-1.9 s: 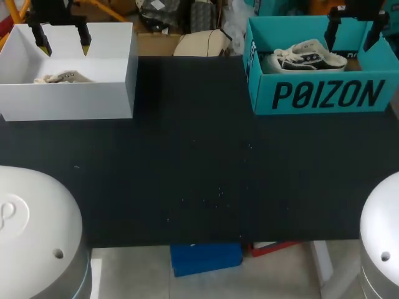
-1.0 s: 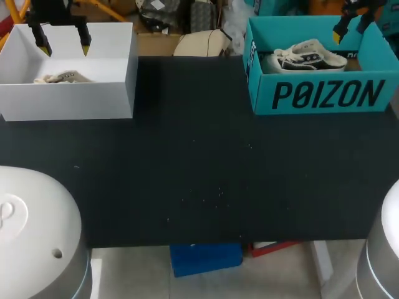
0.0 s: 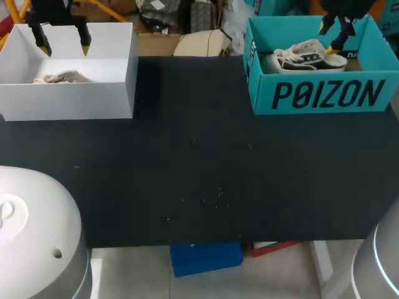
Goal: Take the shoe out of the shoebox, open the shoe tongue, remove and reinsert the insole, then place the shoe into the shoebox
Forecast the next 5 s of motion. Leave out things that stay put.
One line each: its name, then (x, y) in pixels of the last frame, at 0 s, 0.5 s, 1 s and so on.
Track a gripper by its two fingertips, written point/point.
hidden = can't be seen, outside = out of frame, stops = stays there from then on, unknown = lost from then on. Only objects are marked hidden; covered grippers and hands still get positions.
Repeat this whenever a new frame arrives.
black and white sneaker: (305, 61) (305, 61) (305, 61) (305, 61) (305, 61) (304, 60) (304, 55) (306, 39) (301, 28) (279, 41) (242, 80)
robot's right gripper: (326, 53)/(321, 36) (320, 54)/(315, 45) (316, 56)/(311, 48) (317, 59)/(314, 54) (312, 69)/(309, 64) (308, 73)/(307, 70) (308, 61)/(308, 60) (313, 44)/(313, 44) (315, 27)/(315, 26) (290, 39)/(290, 39) (243, 93)/(243, 92)

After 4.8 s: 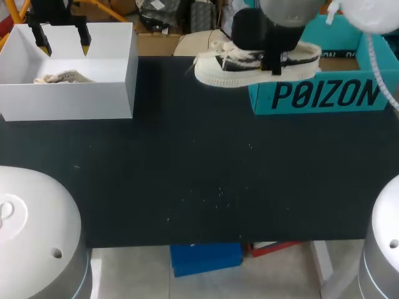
black and white sneaker: (257, 63) (221, 105) (193, 139) (184, 156) (184, 160) stops
robot's right gripper: (263, 70)/(263, 70) (220, 117)/(220, 116) (195, 151)/(195, 151) (186, 168)/(186, 168) (173, 175)/(173, 157) (172, 166)/(170, 133) (201, 160)/(193, 128) (207, 159)/(199, 127) (212, 161)/(204, 129) (230, 159)/(227, 130) (227, 168)/(228, 142)

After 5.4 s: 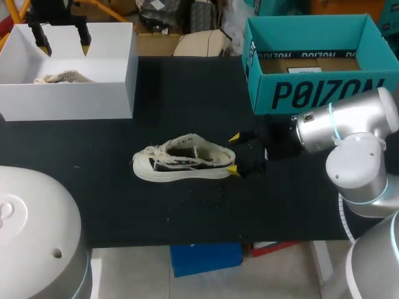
robot's left gripper: (51, 53)/(83, 54) (51, 53)/(83, 54) (51, 53)/(83, 54) (51, 53)/(83, 54) (52, 54)/(86, 55) (96, 69)/(130, 71) (116, 88)/(151, 90) (117, 91)/(152, 93) (142, 112)/(175, 115) (163, 132)/(196, 138) (173, 145)/(203, 153)
robot's right gripper: (226, 170)/(229, 146) (222, 170)/(225, 147) (218, 174)/(221, 151) (215, 175)/(217, 152) stops

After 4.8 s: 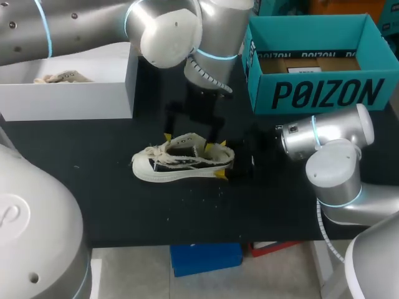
robot's left gripper: (171, 141)/(202, 148) (169, 147)/(198, 157) (177, 150)/(186, 154) (182, 144)/(183, 145) (163, 138)/(163, 139) (139, 150)/(145, 152) (110, 149)/(140, 155) (101, 160)/(133, 164) (116, 136)/(146, 144) (161, 126)/(165, 128) (178, 127)/(178, 127)

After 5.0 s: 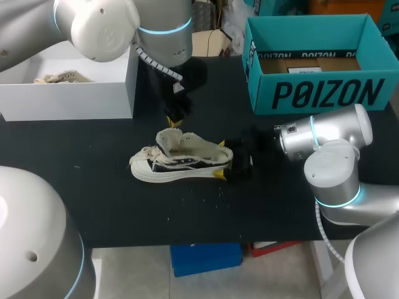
robot's left gripper: (178, 127)/(178, 127) (176, 128)/(176, 128) (184, 134)/(184, 134) (190, 144)/(190, 144) (194, 150)/(194, 150) (192, 146)/(192, 146) (193, 156)/(193, 156) (197, 166)/(197, 166) (196, 172)/(196, 172) (194, 173)/(194, 173) (194, 172)/(194, 174)

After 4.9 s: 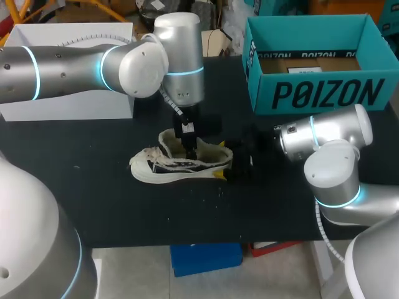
robot's left gripper: (194, 173)/(194, 173) (191, 171)/(191, 173) (186, 171)/(187, 176) (177, 170)/(179, 175) (177, 168)/(178, 172) (179, 172)/(179, 172) (178, 170)/(178, 171) (178, 167)/(178, 168) (180, 165)/(180, 165) stops

